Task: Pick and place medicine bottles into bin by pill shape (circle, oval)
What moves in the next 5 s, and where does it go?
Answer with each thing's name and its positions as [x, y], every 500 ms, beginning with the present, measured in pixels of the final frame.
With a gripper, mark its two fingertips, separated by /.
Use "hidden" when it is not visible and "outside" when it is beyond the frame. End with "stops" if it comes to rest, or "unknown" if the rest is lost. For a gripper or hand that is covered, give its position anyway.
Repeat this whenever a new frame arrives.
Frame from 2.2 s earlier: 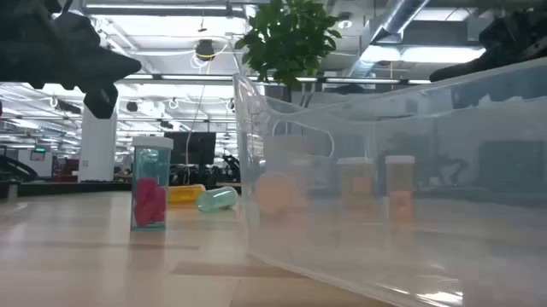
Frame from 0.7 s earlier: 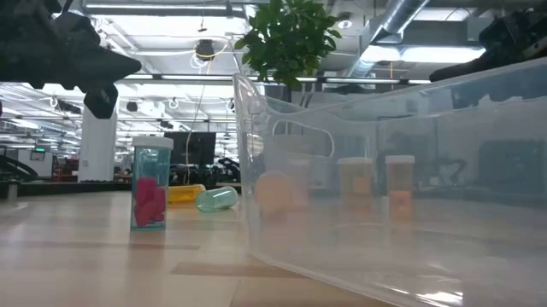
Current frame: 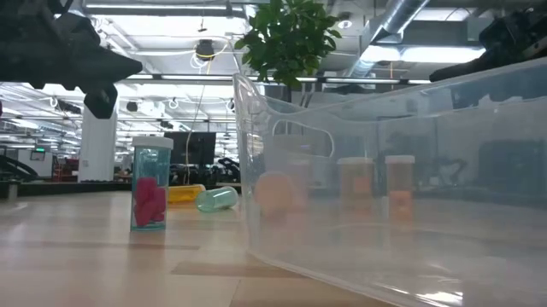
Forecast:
wide amber pill bottle: [356, 183] [356, 183] [356, 183] [356, 183] [356, 183] [356, 183] [356, 183] [356, 183] [356, 183] [353, 174] [350, 164]
robot's left gripper: [140, 69]/[140, 69] [145, 71]/[145, 71] [146, 47]/[144, 36] [140, 32]/[132, 4] [141, 35]/[133, 6] [142, 39]/[135, 10] [143, 41]/[137, 13] [143, 42]/[137, 14] stops
robot's right gripper: [432, 79]/[429, 82] [432, 73]/[429, 76] [441, 4]/[437, 10] [409, 13]/[404, 33] [377, 72]/[373, 87] [362, 94]/[352, 107] [352, 120]/[339, 131] [346, 156]/[336, 161] [352, 169]/[343, 171] [353, 173]/[348, 175] [341, 146]/[339, 153]

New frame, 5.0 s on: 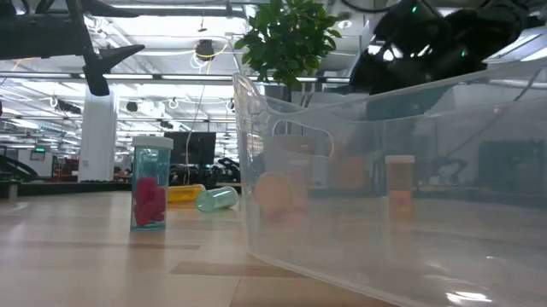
wide amber pill bottle: [350, 164] [402, 60] [473, 8] hidden hidden hidden hidden hidden hidden hidden hidden
robot's left gripper: [144, 46]/[139, 17] [144, 45]/[139, 17] [144, 46]/[139, 18] [144, 47]/[139, 20] [144, 52]/[141, 25] [144, 54]/[141, 27] stops
robot's right gripper: [341, 146]/[339, 153] [390, 38]/[383, 61] outside outside outside outside outside outside outside outside/[463, 45] [411, 59]/[399, 79]

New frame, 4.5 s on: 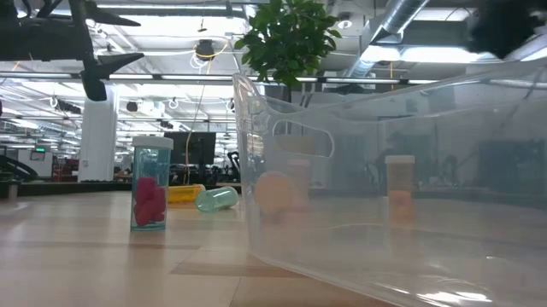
slim amber pill bottle: [400, 187] [400, 187] [400, 187] [400, 187] [400, 187] [400, 187] [401, 187] [403, 187] [468, 122] hidden hidden
robot's left gripper: [144, 54]/[141, 26] [144, 56]/[142, 29] [145, 57]/[142, 30] [145, 61]/[144, 34] [146, 64]/[145, 37] [147, 65]/[145, 39] stops
robot's right gripper: outside/[463, 45] [411, 59]/[399, 79] [409, 89]/[395, 105] [404, 109]/[382, 125] [417, 151]/[386, 159] [407, 153]/[380, 160] [399, 158]/[383, 161] [400, 157]/[390, 159] [439, 91]/[430, 101] outside outside

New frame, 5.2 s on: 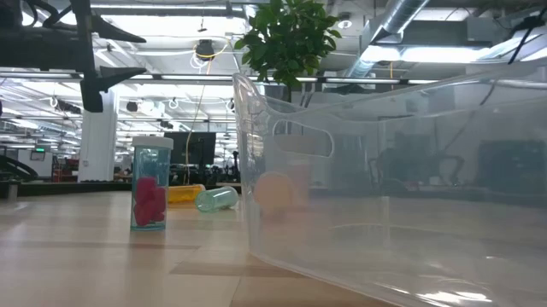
robot's right gripper: outside outside outside outside outside [424, 69]/[405, 77] [331, 89]/[321, 95] [291, 111]/[279, 112] [242, 96]/[229, 98] [208, 52]/[193, 60] [168, 29]/[158, 43]

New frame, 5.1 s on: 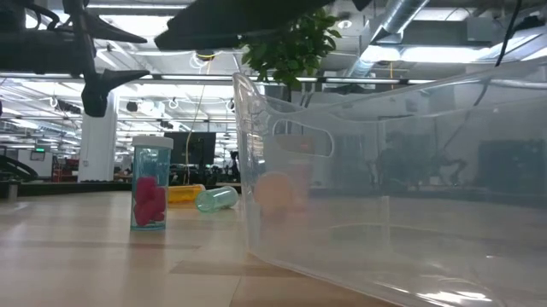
blue bottle with pink pills: [150, 183] [150, 183] [150, 183] [150, 183] [150, 183] [152, 183] [153, 183] [157, 180] [201, 65] [256, 1] [265, 0]
robot's left gripper: [149, 71]/[147, 43] outside [170, 33]/outside [149, 109]/[128, 77] [119, 187]/[96, 186] [152, 207]/[145, 206] [157, 218]/[155, 219] [165, 211]/[165, 209] [214, 101]/[213, 82] [262, 5]/outside outside
robot's right gripper: [169, 30]/[160, 45] outside outside outside outside outside outside outside outside outside outside

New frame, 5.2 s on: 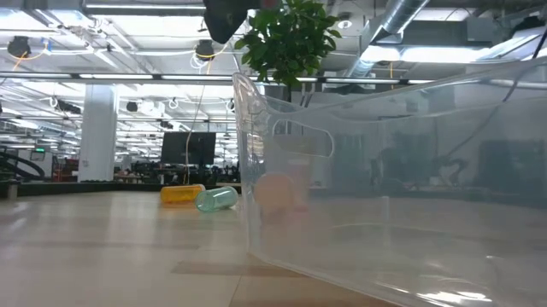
blue bottle with pink pills: [269, 0] [262, 2] [255, 3] [254, 5] [253, 6] [252, 7] [271, 14] [415, 3] hidden hidden hidden
robot's left gripper: outside [267, 17]/[265, 2] [261, 25]/[258, 12] [259, 27]/[257, 15] [258, 30]/[256, 17] [259, 32]/[257, 18] [243, 56]/[238, 19] [235, 35]/outside [238, 35]/outside [241, 41]/[242, 9] [243, 45]/[246, 16]
robot's right gripper: outside outside outside/[249, 2] outside/[245, 5] outside/[243, 2] outside/[243, 1] outside/[258, 8] outside outside outside outside

